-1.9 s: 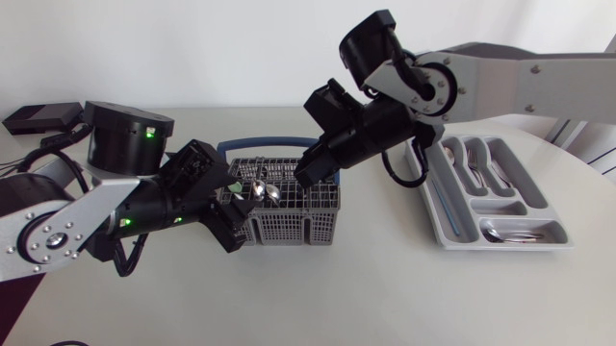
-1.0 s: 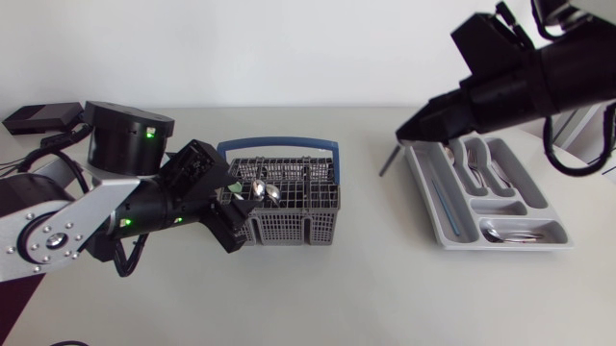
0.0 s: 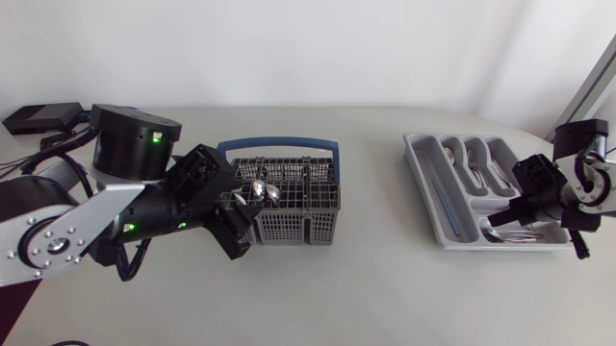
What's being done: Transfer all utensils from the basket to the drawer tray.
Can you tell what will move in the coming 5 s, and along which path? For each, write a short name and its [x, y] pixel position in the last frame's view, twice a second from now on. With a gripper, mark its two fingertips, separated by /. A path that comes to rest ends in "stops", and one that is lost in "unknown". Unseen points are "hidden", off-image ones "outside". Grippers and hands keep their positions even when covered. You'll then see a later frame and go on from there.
metal teaspoon: [261, 197] [261, 197] [261, 197] [261, 197] [261, 197] [261, 197] [261, 197] hidden hidden [281, 163] [282, 177]
robot's left gripper: [243, 183]/[264, 210] [243, 180]/[265, 208] [225, 165]/[250, 197] [234, 172]/[255, 210] [241, 186]/[255, 229] [237, 187]/[250, 230] [230, 187]/[243, 228] [231, 188]/[243, 229] [230, 189]/[243, 230] [243, 196]/[254, 228] [265, 192]/[276, 219]
robot's right gripper: [519, 213]/[520, 213] [501, 222]/[531, 212] [474, 194]/[517, 170] [368, 201]/[401, 164] [311, 219]/[339, 181] [272, 217]/[301, 183] [272, 209]/[293, 184] [280, 202]/[285, 196] [277, 188]/[278, 188] [286, 151]/[286, 151] [291, 152]/[292, 152]

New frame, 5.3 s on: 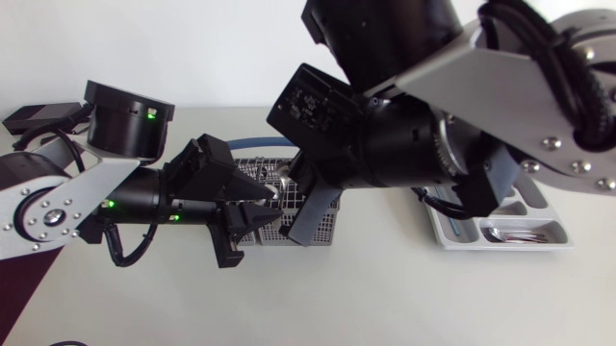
metal teaspoon: [283, 190] [281, 192] [283, 193] [288, 160] [295, 141] [293, 132] [292, 129] [343, 157] [452, 199] [507, 227] [515, 235]
robot's left gripper: [275, 195]/[284, 216] [283, 205]/[287, 214] [285, 211]/[286, 213] [297, 177]/[297, 177] [306, 157]/[306, 157] [302, 147]/[302, 148] [296, 143]/[308, 147] [258, 141]/[282, 156] [255, 160]/[277, 181] [254, 163]/[275, 185] [247, 166]/[268, 187]
robot's right gripper: [292, 170]/[292, 170] [288, 170]/[289, 170] [291, 173]/[291, 172] [296, 167]/[319, 146] [286, 145]/[306, 133] [288, 138]/[291, 137] [290, 134]/[290, 134] [344, 163]/[344, 163] [460, 206]/[460, 206] [511, 232]/[511, 232] [517, 230]/[514, 222]

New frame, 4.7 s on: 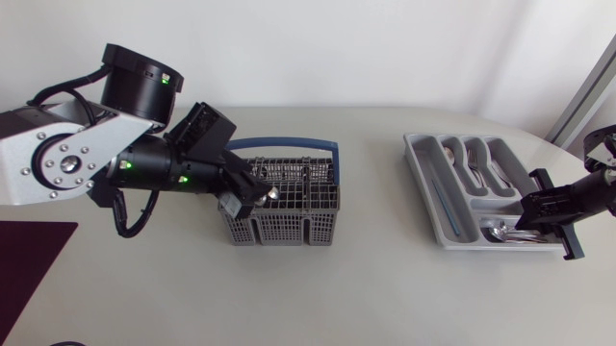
metal teaspoon: [262, 204] [262, 204] [262, 204] [263, 205] [264, 199] [255, 172] [281, 171] [316, 195] [331, 217] [337, 228] [345, 237]
robot's left gripper: [252, 167]/[274, 190] [248, 172]/[269, 192] [255, 184]/[267, 195] [261, 192]/[264, 194] [265, 189]/[265, 189] [251, 152]/[252, 153] [265, 138]/[265, 138] [319, 194]/[319, 195] [333, 217]/[333, 217] [329, 228]/[329, 229] [326, 235]/[327, 235]
robot's right gripper: [516, 232]/[516, 231] [515, 233]/[511, 220] [492, 225]/[488, 199] [471, 227]/[466, 196] [462, 237]/[457, 205] [443, 233]/[442, 198] [401, 216]/[405, 176] [349, 240]/[350, 204] [330, 260]/[329, 232] [326, 246]/[326, 241] [324, 251]/[324, 250]

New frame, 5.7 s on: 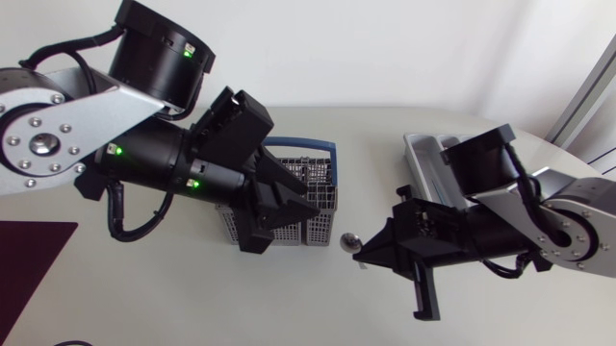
metal teaspoon: [355, 250] [453, 229] [519, 227] [533, 233] [527, 235] [522, 237] [521, 237] hidden hidden hidden hidden
robot's left gripper: [309, 191]/[321, 216] [280, 166]/[296, 187] [268, 159]/[287, 179] [263, 158]/[282, 176] [247, 148]/[266, 166] [239, 174]/[260, 191] [246, 187]/[268, 191] [258, 190]/[275, 189] [269, 192]/[277, 191] [273, 184]/[274, 184] [265, 165]/[266, 165]
robot's right gripper: [352, 261]/[352, 261] [439, 230]/[439, 230] [518, 227]/[518, 227] [527, 241]/[527, 241] [529, 246]/[538, 220] [515, 238]/[531, 198] [502, 240]/[518, 200] [497, 241]/[512, 201] [496, 244]/[511, 203] [495, 249]/[509, 208] [493, 248]/[507, 206]

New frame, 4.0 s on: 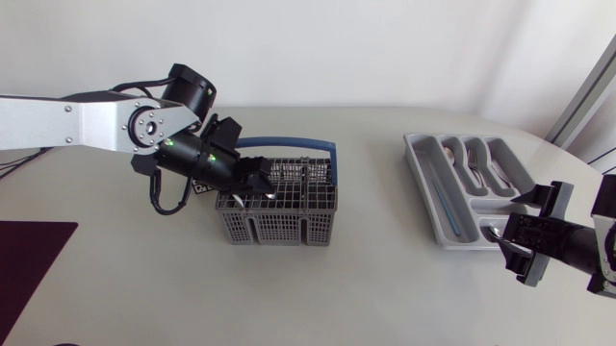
metal teaspoon: [274, 201] [271, 192] [276, 191] [293, 198] [311, 206] [326, 224] [337, 259] [347, 285] [356, 273] [469, 206] [528, 223]
robot's left gripper: [269, 192]/[277, 191] [273, 184]/[274, 184] [265, 165]/[266, 165] [270, 128]/[270, 128] [307, 168]/[308, 168] [341, 250]/[341, 250] [346, 295]/[346, 296] [345, 300]/[345, 302] [331, 209]/[344, 244] [252, 153]/[276, 179] [224, 165]/[247, 187]
robot's right gripper: [496, 244]/[511, 203] [495, 249]/[509, 208] [493, 248]/[507, 206] [480, 248]/[497, 204] [444, 250]/[459, 197] [375, 277]/[381, 217] [352, 301]/[348, 262] [341, 296]/[341, 292] [353, 279]/[353, 279] [458, 208]/[458, 208] [523, 225]/[523, 225]

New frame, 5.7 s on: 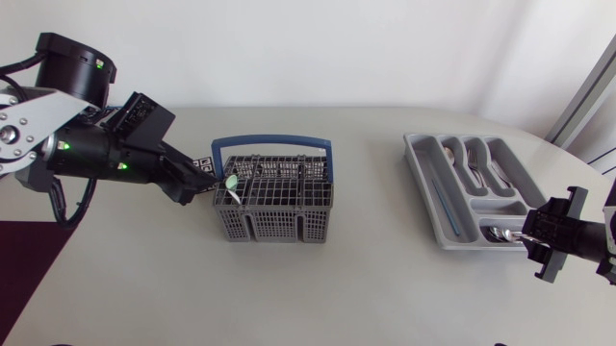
gray cutlery basket with blue handle: [273, 192] [273, 192] [273, 192] [273, 192] [273, 192] [273, 192] [273, 192] [273, 192] [278, 195] [286, 199] [286, 199]
pale green spoon: [235, 191] [235, 191] [235, 191] [235, 191] [235, 191] hidden hidden hidden hidden [244, 201] [244, 201]
slim silver utensil: [239, 203] [239, 203] [239, 203] [239, 203] [239, 203] [239, 203] hidden hidden [241, 187] [248, 175] hidden
robot's left gripper: [192, 161]/[217, 182] [176, 168]/[203, 187] [176, 179]/[201, 198] [170, 188]/[195, 206] [163, 194]/[185, 213] [162, 200]/[182, 220] [163, 202]/[183, 222] [164, 206]/[183, 226] [167, 207]/[187, 227] [181, 207]/[199, 230] [179, 205]/[198, 228]
robot's right gripper: [520, 241]/[529, 218] [478, 224]/[493, 187] [378, 210]/[396, 171] [281, 216]/[304, 180] [237, 207]/[261, 176] [236, 201]/[247, 187] [241, 197]/[243, 194] [237, 194]/[237, 193] [241, 171]/[241, 170] [252, 170]/[252, 170] [337, 141]/[338, 141]

